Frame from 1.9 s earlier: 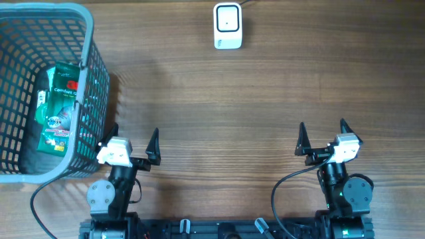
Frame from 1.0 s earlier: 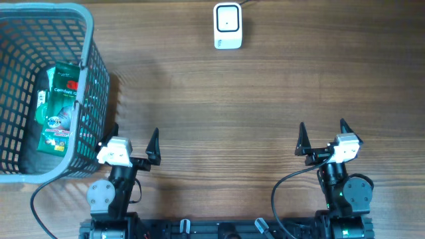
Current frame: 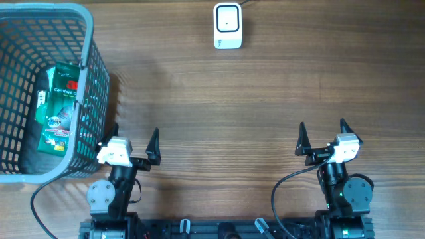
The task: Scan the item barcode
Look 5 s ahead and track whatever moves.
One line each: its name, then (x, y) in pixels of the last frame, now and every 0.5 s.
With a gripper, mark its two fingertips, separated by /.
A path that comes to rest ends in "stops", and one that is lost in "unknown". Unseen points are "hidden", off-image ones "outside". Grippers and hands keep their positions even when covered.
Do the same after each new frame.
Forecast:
green 3M gloves package: (58, 109) (58, 109) (58, 109) (58, 109) (58, 109) (73, 98) (97, 80) (121, 62) (159, 81) (200, 108) (241, 136)
robot's left gripper: (120, 125)/(155, 129) (127, 113)/(165, 132) (97, 60)/(138, 66) outside/(15, 83) (34, 154)/(40, 118) (57, 148)/(67, 116) (73, 108)/(73, 108) (62, 62)/(62, 62) (224, 111)/(224, 111) (138, 60)/(176, 56) (17, 127)/(24, 89)

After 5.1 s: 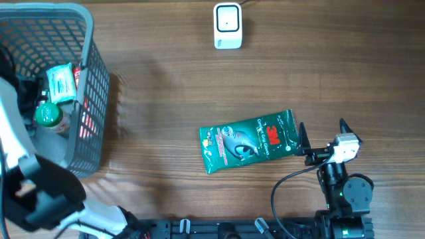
jar with green lid: (52, 118) (56, 119) (56, 120) (56, 60) (176, 84) (195, 110) stops
robot's left gripper: (29, 132)/(37, 97) (48, 134)/(57, 105) (56, 128)/(60, 114) (43, 72)/(47, 51) (164, 86)/(181, 79) (186, 109)/(203, 108) (144, 41)/(186, 36) (41, 121)/(42, 84) (88, 138)/(89, 108) (92, 131)/(92, 121) (44, 108)/(46, 71)

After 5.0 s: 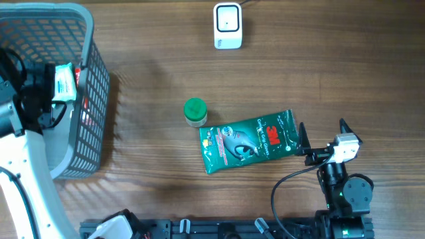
small red and white box: (86, 124) (86, 124) (86, 124) hidden hidden hidden hidden (244, 118) stops
robot's left gripper: (44, 108)/(46, 71) (75, 128)/(82, 96) (83, 123)/(91, 92) (90, 125)/(95, 103) (90, 122)/(91, 118) (103, 62)/(104, 60) (241, 110)/(245, 108) (222, 75)/(255, 59) (38, 71)/(66, 31) (43, 93)/(36, 58) (64, 102)/(60, 73)

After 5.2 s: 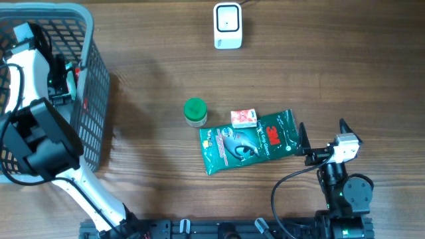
light teal wipes packet: (62, 84) (56, 78) (74, 57) (248, 72) (261, 84) (272, 94) stops
red stick sachet: (81, 88) (81, 88) (81, 88) (81, 88) (81, 88) (81, 88) (81, 88) (81, 88) (81, 88) (80, 89) (104, 100)
robot's left gripper: (65, 103)/(61, 74) (64, 94)/(64, 93) (70, 68)/(70, 68) (252, 84)/(253, 84) (260, 93)/(288, 92) (91, 45)/(134, 18) outside/(20, 64) (61, 97)/(89, 79) (75, 107)/(99, 93) (83, 96)/(83, 95) (50, 70)/(50, 70)

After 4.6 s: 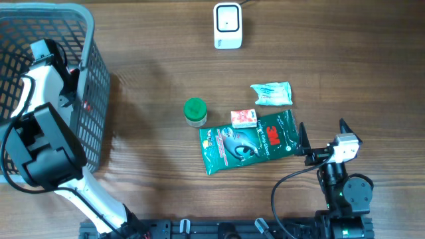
jar with green lid: (195, 112) (195, 112) (195, 112) (195, 112) (195, 112) (195, 112) (195, 110) (193, 105) stops
red stick sachet: (80, 89) (110, 103) (141, 118) (161, 126) (167, 127) (177, 119) (194, 111) (210, 114) (214, 115) stops
robot's left gripper: (83, 96)/(83, 96) (48, 72)/(48, 72) (181, 106)/(181, 106) (134, 120)/(165, 112) (158, 124)/(171, 122) (177, 125)/(177, 125) (219, 103)/(219, 103) (216, 117)/(216, 117) (207, 108)/(236, 105) (10, 98)/(38, 59) (20, 98)/(49, 76)

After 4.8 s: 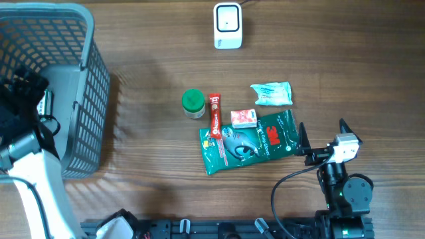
small dark green pack with white label: (43, 106) hidden hidden hidden hidden hidden hidden hidden hidden hidden (225, 97)
robot's left gripper: (1, 100)/(25, 69) (18, 108)/(49, 89) (44, 115)/(66, 93) (71, 115)/(76, 85) (38, 105)/(60, 78) (29, 111)/(59, 94) (40, 110)/(64, 97) (36, 114)/(52, 103) (45, 104)/(48, 102) (69, 52)/(76, 50) (232, 115)/(236, 115)

